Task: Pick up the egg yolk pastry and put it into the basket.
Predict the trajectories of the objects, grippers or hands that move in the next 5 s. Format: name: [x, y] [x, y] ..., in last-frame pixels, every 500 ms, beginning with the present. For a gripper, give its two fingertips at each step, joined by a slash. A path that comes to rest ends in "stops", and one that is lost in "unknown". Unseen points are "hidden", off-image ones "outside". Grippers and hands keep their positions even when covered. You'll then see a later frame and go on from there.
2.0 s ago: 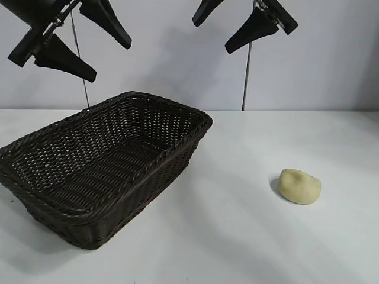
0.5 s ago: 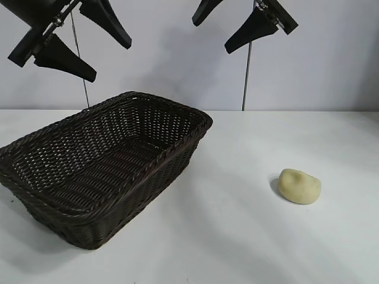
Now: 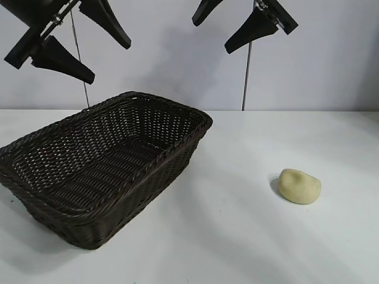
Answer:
dark wicker basket: [105, 168] [105, 168] [105, 168] [105, 168] [105, 168] [105, 168] [105, 168] [105, 168] [110, 169] [130, 172] [127, 140]
left gripper: [129, 46]/[92, 82] [66, 43]/[28, 75] [28, 94]/[0, 122] [22, 142]/[0, 172] [25, 148]/[0, 184] [41, 160]/[2, 201] [51, 180]/[12, 216] [47, 195]/[26, 217] [42, 196]/[34, 209] [51, 194]/[42, 204] [46, 158]/[34, 165]

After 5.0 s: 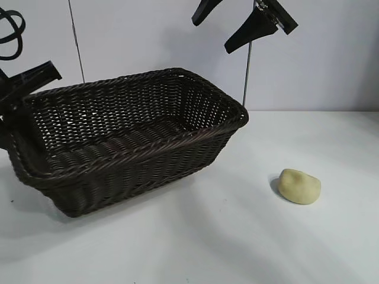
dark wicker basket: [127, 140] [133, 140] [140, 150] [143, 165] [144, 175] stops
left gripper: [45, 160]/[33, 166] [53, 140]/[39, 145] [66, 139]/[52, 142] [75, 151]/[62, 154] [79, 160]/[63, 162] [88, 150]/[51, 154] [83, 117]/[38, 126] [91, 66]/[49, 88] [115, 33]/[77, 69] stops

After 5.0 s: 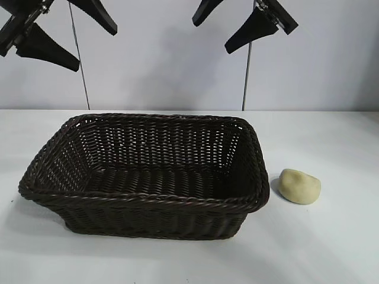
pale yellow egg yolk pastry: [300, 186] [300, 186] [300, 186] [300, 186] [300, 186] [300, 186] [300, 186] [304, 164] [310, 134] [315, 105] [286, 86]
right gripper: [195, 24]/[228, 51] [196, 24]/[229, 51] [229, 34]/[265, 56] [282, 106]/[323, 117] [310, 133]/[352, 137] [302, 146]/[343, 153] [288, 167]/[326, 177] [291, 154]/[323, 161] [300, 130]/[324, 131] [308, 105]/[325, 102] [278, 83]/[295, 83]

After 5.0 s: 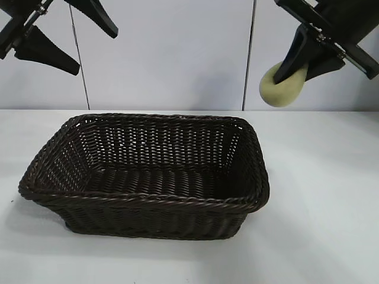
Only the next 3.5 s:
pale yellow egg yolk pastry: [283, 84] [244, 79] [193, 93] [177, 142] [172, 177] [171, 185] stops
right gripper: [276, 82]/[293, 82] [236, 76]/[253, 78] [185, 92]/[202, 93] [170, 141]/[188, 140] [156, 151]/[188, 161] [161, 120]/[197, 139] [193, 63]/[225, 86] [217, 42]/[246, 66]

